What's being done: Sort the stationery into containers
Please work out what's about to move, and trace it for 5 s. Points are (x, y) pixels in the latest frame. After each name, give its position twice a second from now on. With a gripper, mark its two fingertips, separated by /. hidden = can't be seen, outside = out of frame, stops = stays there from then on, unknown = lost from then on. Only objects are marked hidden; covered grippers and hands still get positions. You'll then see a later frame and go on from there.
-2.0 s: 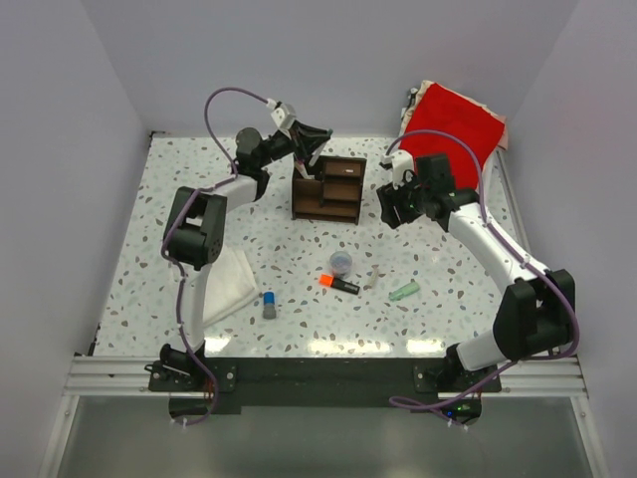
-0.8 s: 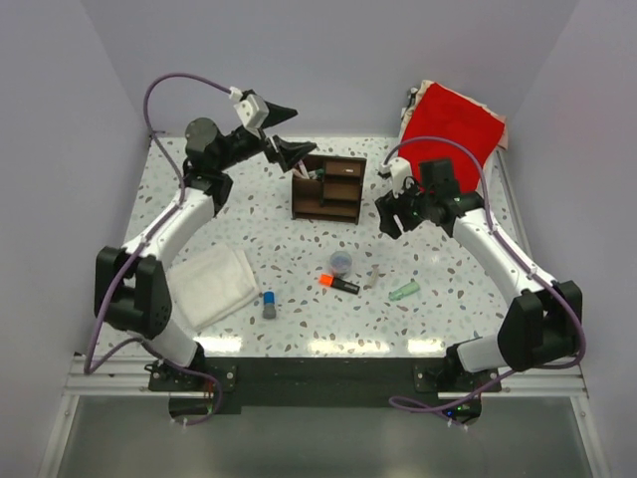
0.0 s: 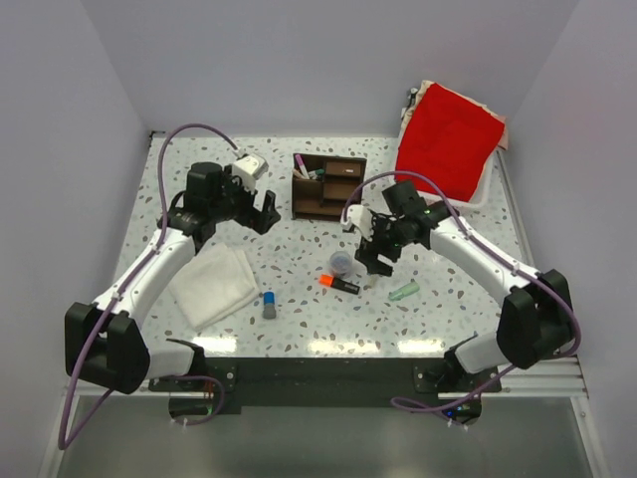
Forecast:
small clear round tub: (340, 263) (340, 263) (340, 263) hidden (339, 250) (339, 208) (344, 190) (345, 186) stops
left gripper: (271, 191)/(280, 217) (258, 188)/(269, 215) (250, 188)/(262, 216) (250, 188)/(263, 216) (249, 187)/(263, 215) (248, 183)/(265, 211) stops
right gripper: (366, 271)/(390, 275) (344, 263)/(369, 266) (335, 271)/(360, 271) (335, 271)/(359, 272) (334, 259)/(356, 260) (331, 210)/(355, 216) (335, 190)/(356, 197) (336, 186)/(357, 192) stops

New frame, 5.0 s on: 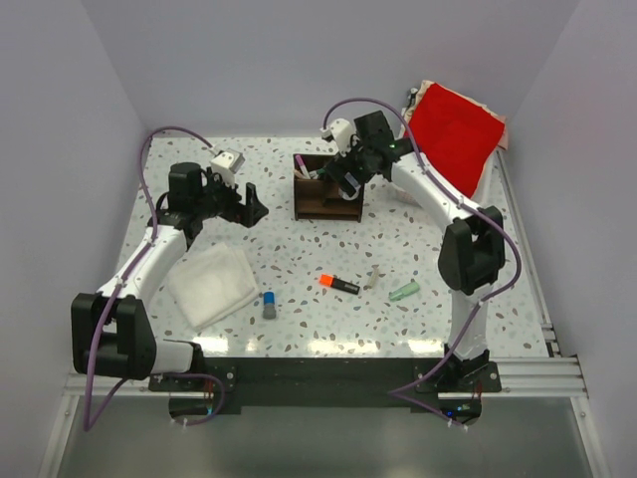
black highlighter with orange cap: (339, 285) (339, 285) (339, 285) (339, 285) hidden (339, 285) (339, 285) (339, 284) (335, 260) (318, 154) (304, 142)
left gripper: (251, 182)/(269, 211) (250, 181)/(268, 210) (239, 189)/(251, 220) (228, 197)/(233, 230) (230, 195)/(239, 225) (235, 191)/(245, 222) (237, 188)/(249, 219) (238, 188)/(249, 219) (238, 185)/(249, 216) (232, 165)/(246, 197) (239, 152)/(247, 184)
right gripper: (338, 188)/(360, 189) (339, 189)/(362, 190) (317, 231)/(340, 230) (295, 274)/(318, 270) (332, 296)/(358, 302) (328, 288)/(359, 297) (317, 276)/(345, 286) (313, 283)/(336, 289) (310, 256)/(330, 262) (308, 148)/(318, 148) (296, 136)/(304, 133)

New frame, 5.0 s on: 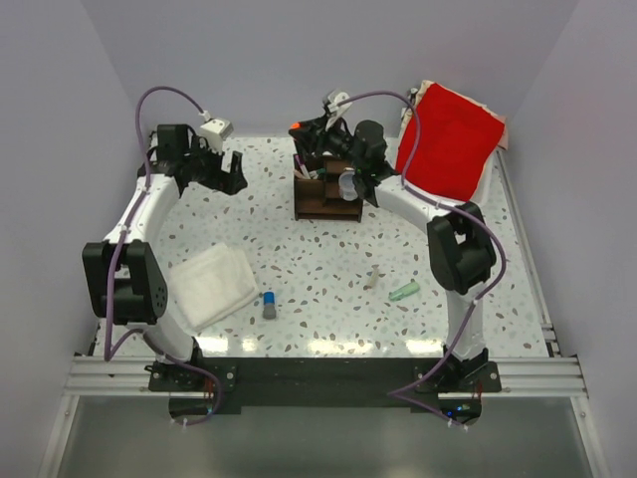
black highlighter with orange cap: (304, 141) (304, 146) (305, 155) (306, 164) (307, 172) stops
left gripper: (238, 151)/(247, 184) (251, 155)/(252, 187) (252, 156)/(254, 189) (254, 157)/(255, 190) (253, 161)/(255, 195) (247, 168)/(260, 195) (253, 198)/(269, 228) (255, 203)/(269, 232) stops
right gripper: (296, 135)/(304, 132) (297, 140)/(305, 137) (298, 152)/(306, 147) (299, 163)/(307, 157) (304, 168)/(309, 147) (321, 156)/(342, 175) (365, 242)/(384, 254) (391, 277)/(416, 278) (388, 283)/(411, 288) (389, 289)/(410, 295) (395, 301)/(415, 305)

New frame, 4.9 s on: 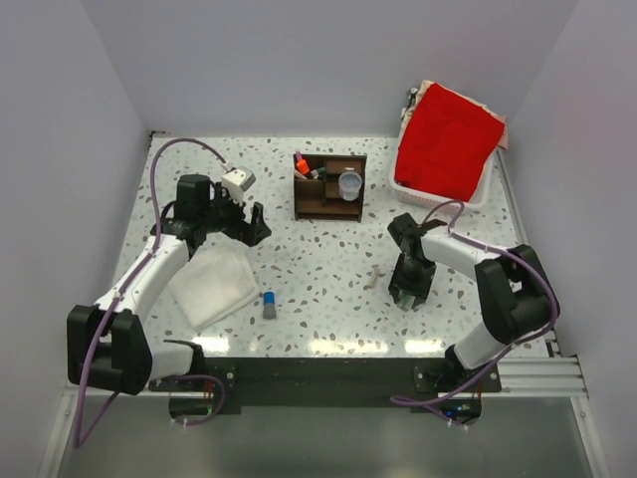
left gripper: (258, 202)/(271, 233) (258, 200)/(272, 230) (258, 200)/(273, 230) (258, 200)/(273, 230) (255, 192)/(271, 221) (252, 183)/(269, 212) stops
right gripper: (395, 302)/(415, 306) (395, 300)/(412, 304) (400, 301)/(411, 304) (402, 301)/(411, 303) (388, 266)/(396, 268) (360, 243)/(367, 244) (342, 232)/(349, 233) (344, 222)/(352, 223) (346, 218)/(354, 219) (346, 218)/(354, 219) (349, 215)/(359, 217)

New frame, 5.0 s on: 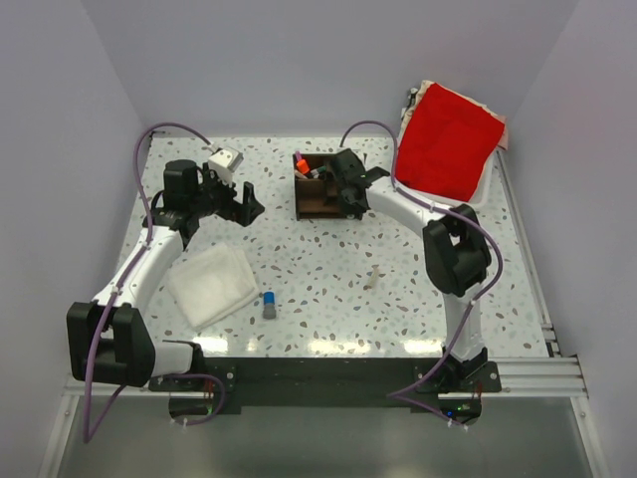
right gripper: (349, 215)/(359, 217) (348, 212)/(360, 214) (344, 213)/(361, 214) (339, 217)/(362, 215) (341, 214)/(363, 213) (344, 210)/(363, 211) (352, 221)/(372, 222) (363, 237)/(383, 237) (368, 263)/(386, 262) (365, 279)/(382, 279) (367, 281)/(385, 281)

